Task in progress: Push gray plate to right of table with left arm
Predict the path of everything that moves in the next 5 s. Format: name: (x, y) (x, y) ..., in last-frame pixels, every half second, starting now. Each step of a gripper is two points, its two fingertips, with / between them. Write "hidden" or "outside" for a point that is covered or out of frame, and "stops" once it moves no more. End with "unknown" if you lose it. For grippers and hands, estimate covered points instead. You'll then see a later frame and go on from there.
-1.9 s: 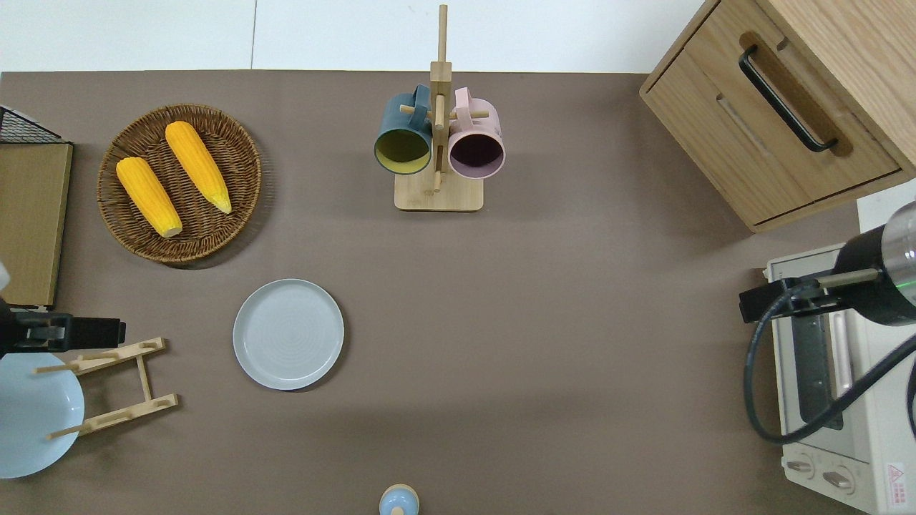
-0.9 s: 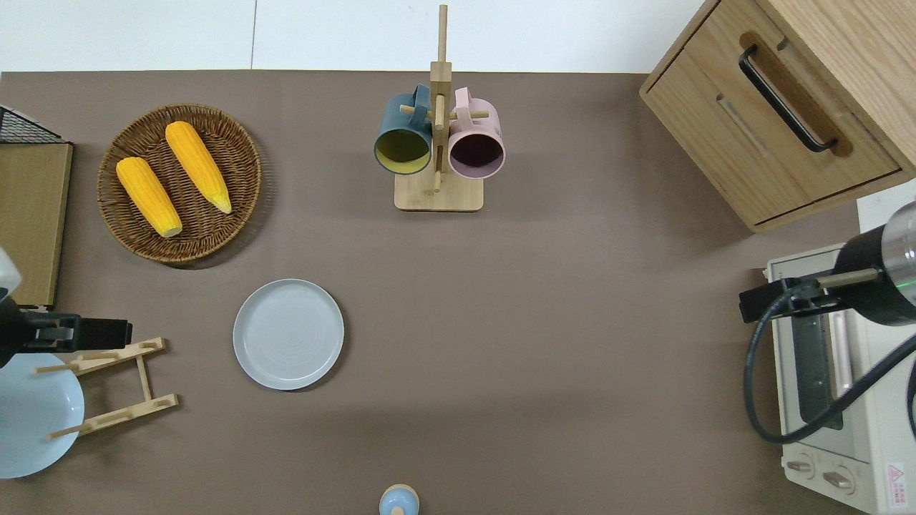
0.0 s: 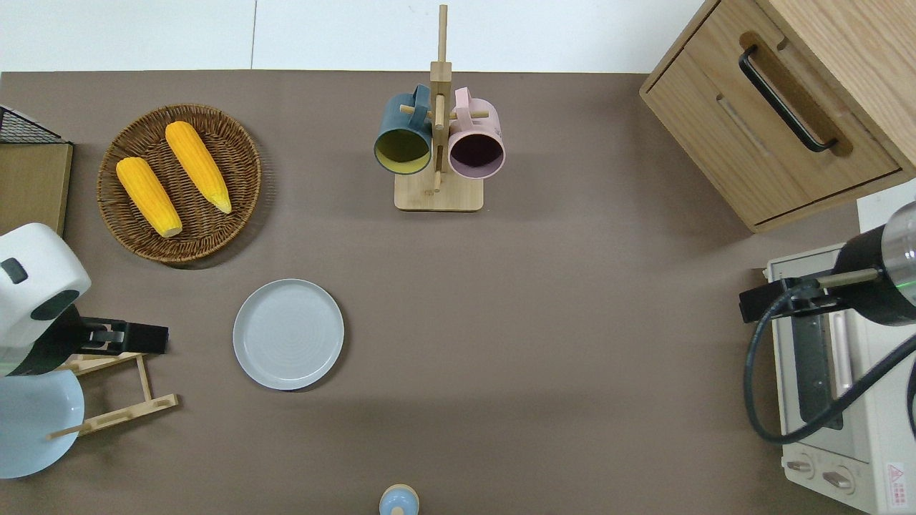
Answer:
robot's left gripper: (163, 342)/(86, 339) (188, 333)/(117, 332) (212, 328)/(148, 328) (225, 328)/(164, 329) (231, 327)/(172, 328) (244, 324)/(189, 326) (255, 332)/(202, 331) (259, 341)/(208, 339) (262, 344)/(212, 342) (246, 343)/(234, 342) (241, 340)/(239, 340)

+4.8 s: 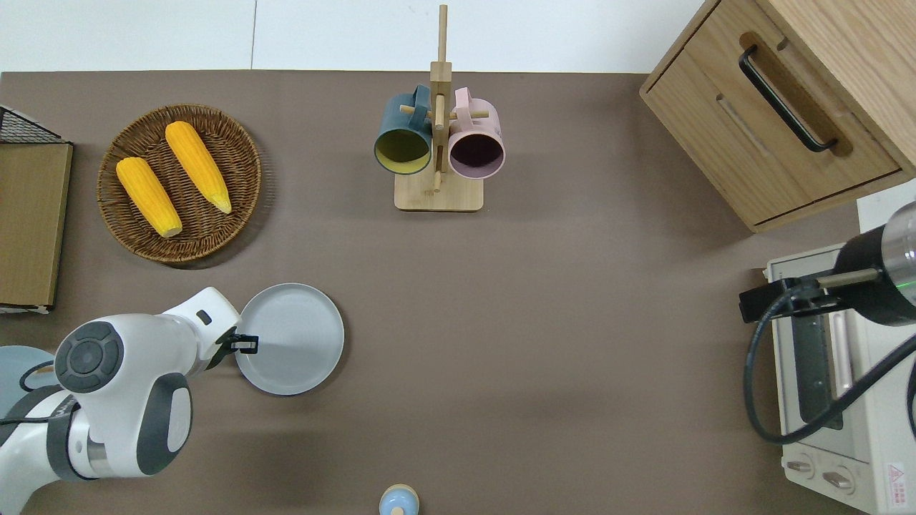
gray plate: (289, 339) (314, 340) (338, 341) (373, 344) (425, 348) (471, 348) (514, 350) (551, 353) (583, 355) (607, 356) (614, 356)
robot's left gripper: (241, 340)/(239, 340) (241, 339)/(241, 339) (273, 341)/(273, 341) (325, 347)/(325, 347) (372, 354)/(371, 354) (418, 359)/(417, 359) (460, 363)/(459, 363) (500, 370)/(500, 370) (534, 372)/(533, 372) (554, 373)/(553, 373) (565, 374)/(558, 376)

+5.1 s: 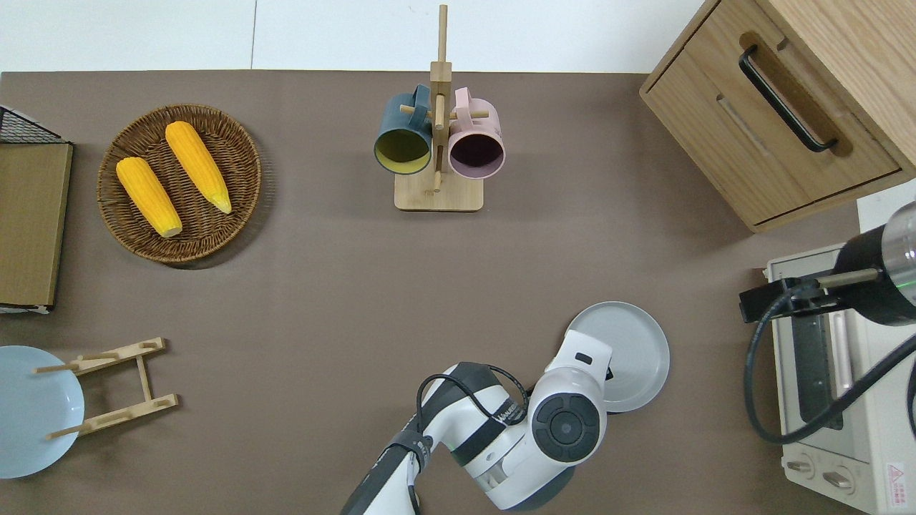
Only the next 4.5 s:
robot's left gripper: (572, 371)/(553, 379) (582, 367)/(535, 385) (572, 359)/(523, 375) (533, 361)/(478, 372) (455, 365)/(393, 372) (350, 363)/(283, 366) (223, 364)/(153, 361) (129, 350)/(54, 342) (106, 339)/(26, 331) (107, 339)/(28, 331)

